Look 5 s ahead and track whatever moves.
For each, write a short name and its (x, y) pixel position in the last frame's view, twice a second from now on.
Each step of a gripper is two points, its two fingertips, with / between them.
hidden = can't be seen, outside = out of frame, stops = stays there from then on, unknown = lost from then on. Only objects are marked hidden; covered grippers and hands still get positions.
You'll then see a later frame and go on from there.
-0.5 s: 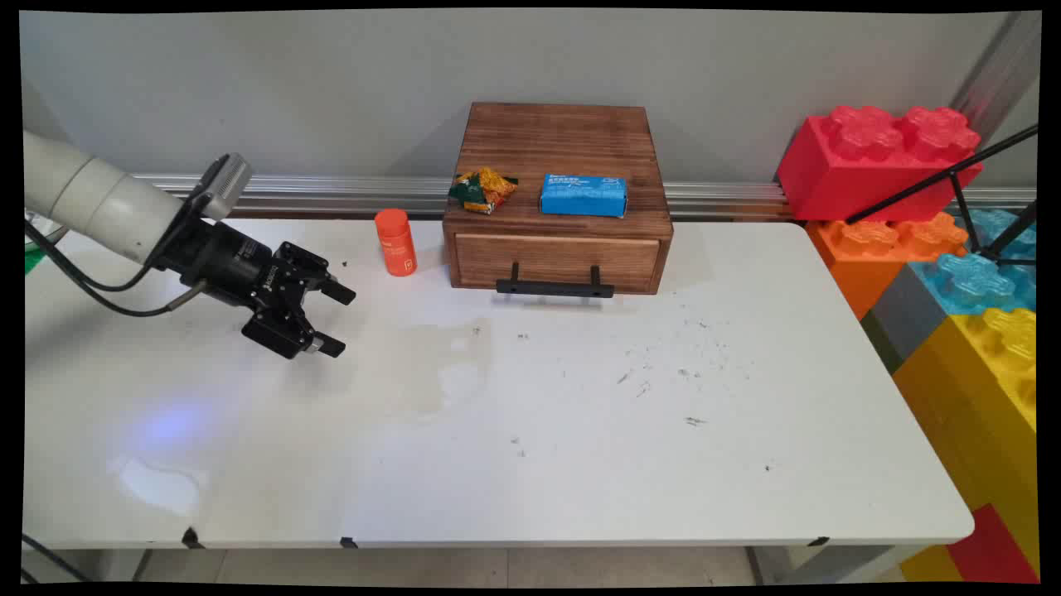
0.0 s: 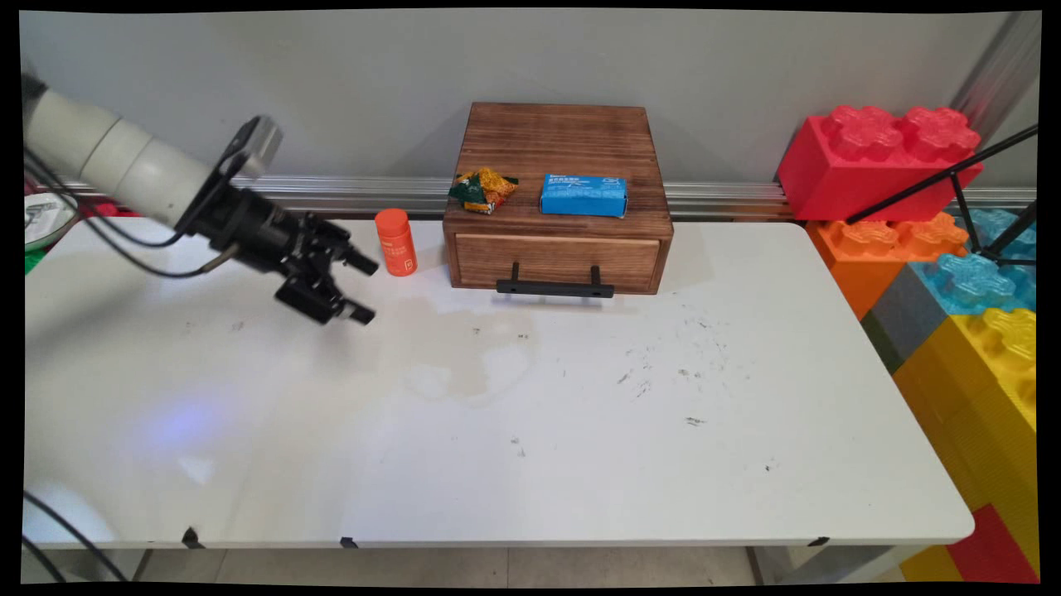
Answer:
wooden drawer with black handle: (557, 215) (557, 215) (557, 215) (557, 215) (557, 215) (557, 215) (557, 215) (557, 216) (557, 221) (557, 234) (558, 249)
black robot gripper: (375, 270)/(371, 318) (430, 255)/(431, 302) (486, 241)/(490, 286) (527, 256)/(531, 305) (541, 266)/(546, 314) (551, 274)/(558, 322) (557, 281)/(565, 330) (557, 287)/(565, 335) (557, 294)/(567, 343) (555, 309)/(563, 361) (547, 327)/(555, 384)

